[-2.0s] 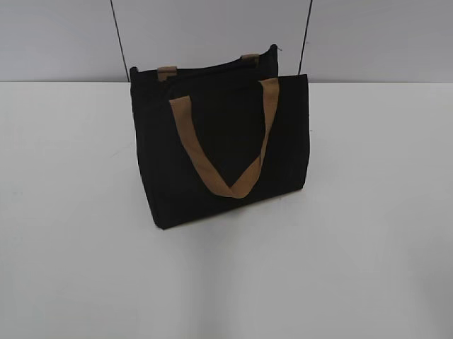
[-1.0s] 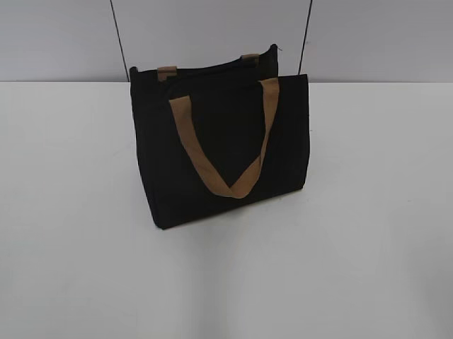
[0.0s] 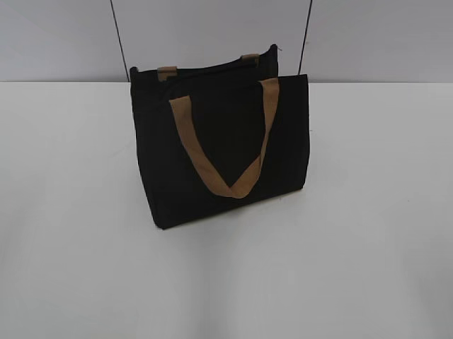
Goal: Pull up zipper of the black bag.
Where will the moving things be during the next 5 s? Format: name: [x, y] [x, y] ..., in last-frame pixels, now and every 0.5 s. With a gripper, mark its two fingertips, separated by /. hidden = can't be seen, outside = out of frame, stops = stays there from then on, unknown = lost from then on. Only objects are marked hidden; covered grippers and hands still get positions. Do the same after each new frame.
robot's left gripper: outside outside outside/[26, 76] [41, 101]/[79, 106] [78, 141]/[111, 149] [122, 164]/[147, 176] [145, 166]/[167, 177] [152, 159]/[171, 169] [158, 155]/[170, 161] [161, 156]/[167, 160] [163, 160]/[164, 161]

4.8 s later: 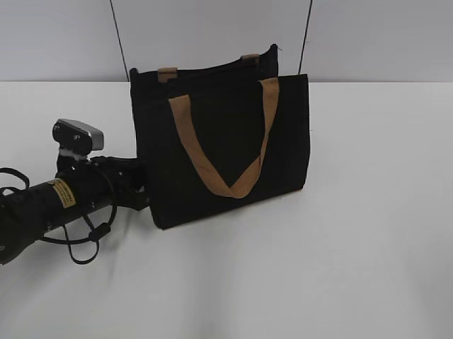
robot's left gripper: [163, 160]/[164, 161] [161, 151]/[162, 152] [140, 115]/[141, 115] [115, 78]/[116, 79] [110, 61]/[111, 61] [97, 37]/[98, 37] [88, 24]/[89, 24] stops
robot's right gripper: outside outside outside outside outside outside [393, 92]/[424, 65] [244, 96]/[270, 67] [165, 80]/[188, 51] [130, 92]/[152, 64] [132, 93]/[150, 70]

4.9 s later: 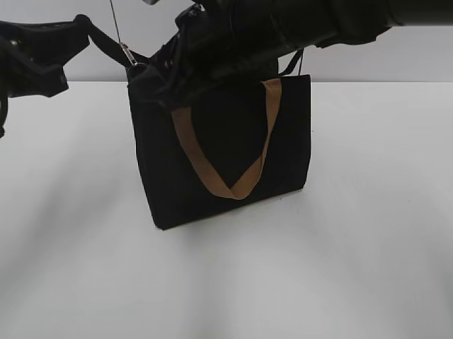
robot's left gripper: [86, 21]/[87, 21] [87, 21]/[87, 22] [87, 22]/[88, 23] [87, 24]/[88, 24] [87, 24]/[87, 24] [79, 29]/[80, 30] [77, 29]/[78, 29] [76, 28]/[76, 28] stops
robot's right gripper: [132, 90]/[150, 67] [133, 96]/[151, 75] [121, 101]/[138, 82] [134, 84]/[137, 81] [137, 81]/[137, 81] [156, 74]/[156, 74] [183, 75]/[183, 75] [207, 76]/[207, 76] [228, 74]/[229, 74] [255, 65]/[255, 65] [272, 48]/[272, 48]

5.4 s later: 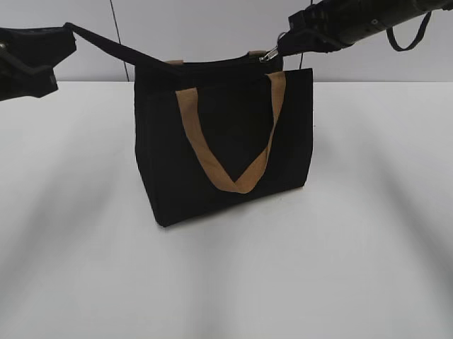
robot's left gripper: [74, 27]/[74, 27] [76, 30]/[77, 30] [68, 33]/[83, 36] [43, 56]/[74, 60] outside/[30, 95] outside/[32, 144] outside outside stops
robot's right gripper: [284, 48]/[284, 48] [282, 50]/[284, 50] [270, 55]/[293, 52] [290, 54]/[314, 43] [353, 83]/[382, 71] outside outside outside stops

